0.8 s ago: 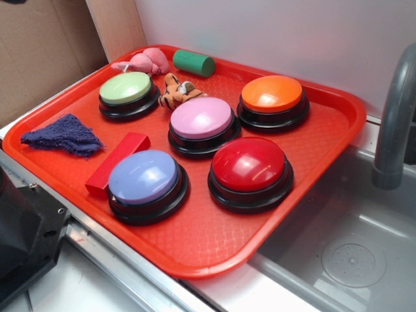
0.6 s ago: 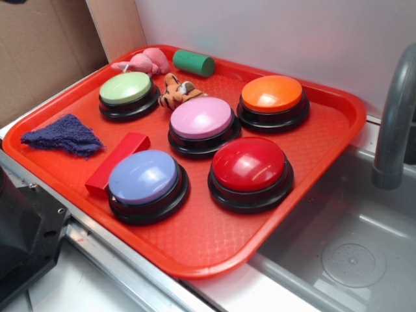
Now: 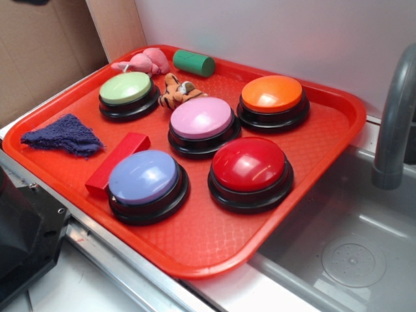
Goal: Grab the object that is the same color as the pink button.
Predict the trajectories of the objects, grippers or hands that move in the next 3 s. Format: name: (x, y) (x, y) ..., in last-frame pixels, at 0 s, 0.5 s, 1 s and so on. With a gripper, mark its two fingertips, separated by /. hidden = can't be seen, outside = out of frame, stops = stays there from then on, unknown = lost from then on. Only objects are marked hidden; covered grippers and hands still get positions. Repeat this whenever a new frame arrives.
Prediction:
pink plush toy: (145, 62) (145, 62) (145, 62) (145, 62) (138, 56) (129, 48) (120, 40)
robot's right gripper: outside/(41, 5) (54, 14)/(94, 15) (96, 29)/(134, 31) (112, 51)/(149, 53) (117, 72)/(153, 75) (127, 76)/(149, 78) (119, 46)/(138, 46)

